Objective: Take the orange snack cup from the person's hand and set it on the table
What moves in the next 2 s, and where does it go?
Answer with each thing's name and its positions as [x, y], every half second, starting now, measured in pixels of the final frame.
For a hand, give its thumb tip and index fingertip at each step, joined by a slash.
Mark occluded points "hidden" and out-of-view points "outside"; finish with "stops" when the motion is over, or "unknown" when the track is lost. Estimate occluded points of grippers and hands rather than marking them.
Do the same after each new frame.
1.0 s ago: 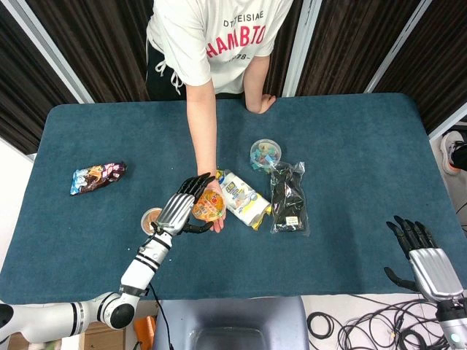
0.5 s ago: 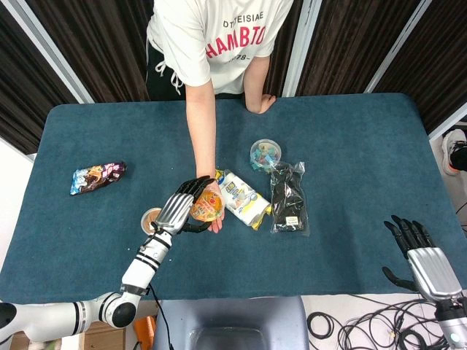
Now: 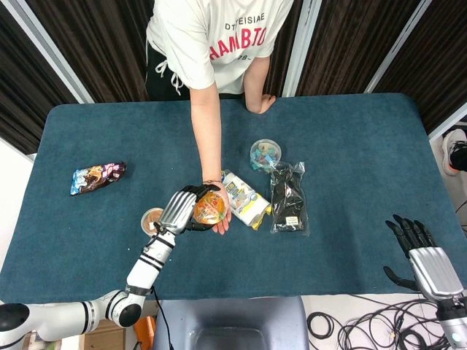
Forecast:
orange snack cup: [209, 208] [196, 204] [101, 222] [100, 235] [99, 238]
left robot hand: [214, 225]/[220, 189] [200, 223]/[207, 183] [110, 238]/[109, 201] [112, 249]/[105, 211] [103, 257]/[93, 211]

